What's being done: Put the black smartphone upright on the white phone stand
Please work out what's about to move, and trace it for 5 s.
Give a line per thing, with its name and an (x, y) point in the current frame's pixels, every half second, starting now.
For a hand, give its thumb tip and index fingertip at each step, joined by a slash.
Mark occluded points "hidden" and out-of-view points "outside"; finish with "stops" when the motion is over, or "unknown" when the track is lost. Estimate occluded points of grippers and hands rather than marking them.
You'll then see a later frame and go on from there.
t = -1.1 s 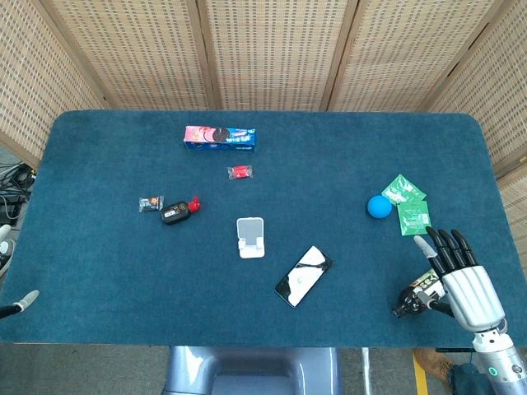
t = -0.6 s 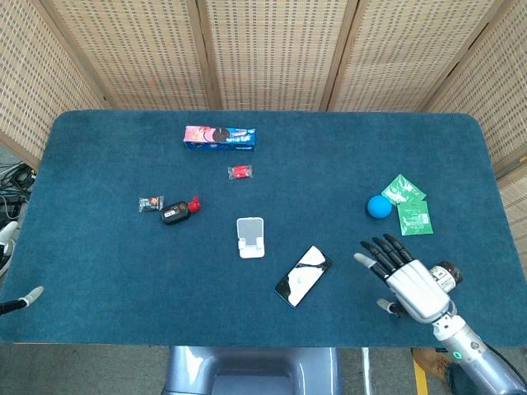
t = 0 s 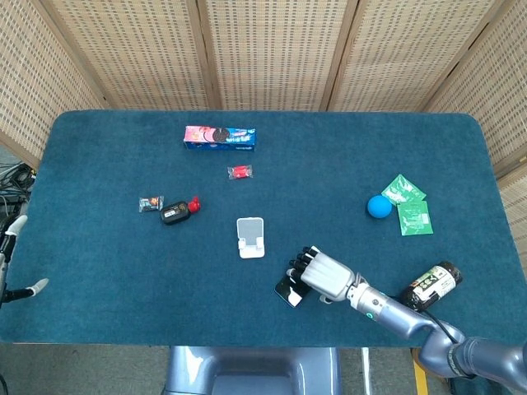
black smartphone: (304, 276) (304, 276) (306, 277) (302, 268) (293, 251) (268, 230) (253, 220) stops
right robot hand: (322, 298)/(289, 272) (316, 295)/(281, 274) (316, 294)/(282, 276) (311, 284)/(278, 273) (302, 268)/(269, 265) (280, 244)/(247, 244) (268, 230)/(234, 231) (269, 224)/(234, 227) (269, 226)/(231, 229) (270, 229)/(214, 244) (282, 227)/(228, 244)

